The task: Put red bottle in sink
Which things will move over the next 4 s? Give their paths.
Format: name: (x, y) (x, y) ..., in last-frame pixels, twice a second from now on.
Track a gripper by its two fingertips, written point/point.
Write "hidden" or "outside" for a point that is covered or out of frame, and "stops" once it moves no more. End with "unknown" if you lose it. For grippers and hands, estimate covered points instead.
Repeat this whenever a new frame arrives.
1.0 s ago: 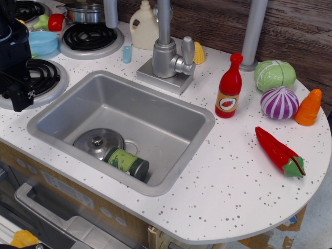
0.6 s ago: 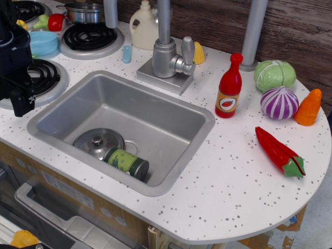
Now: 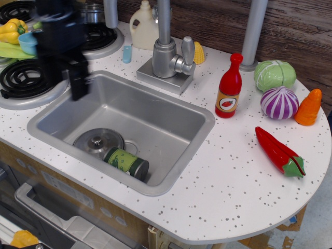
red ketchup bottle: (229, 88) (229, 88) (229, 88) (229, 88) (229, 88) (229, 88) (225, 89) (189, 97) (153, 106)
black gripper: (53, 85)/(77, 100) (130, 59)/(161, 77) (202, 45)/(234, 62) (216, 47)/(249, 62) (218, 54)/(251, 65) (216, 66)/(246, 74) (220, 68)/(236, 72) (180, 78)/(194, 83) (140, 88)/(153, 93)

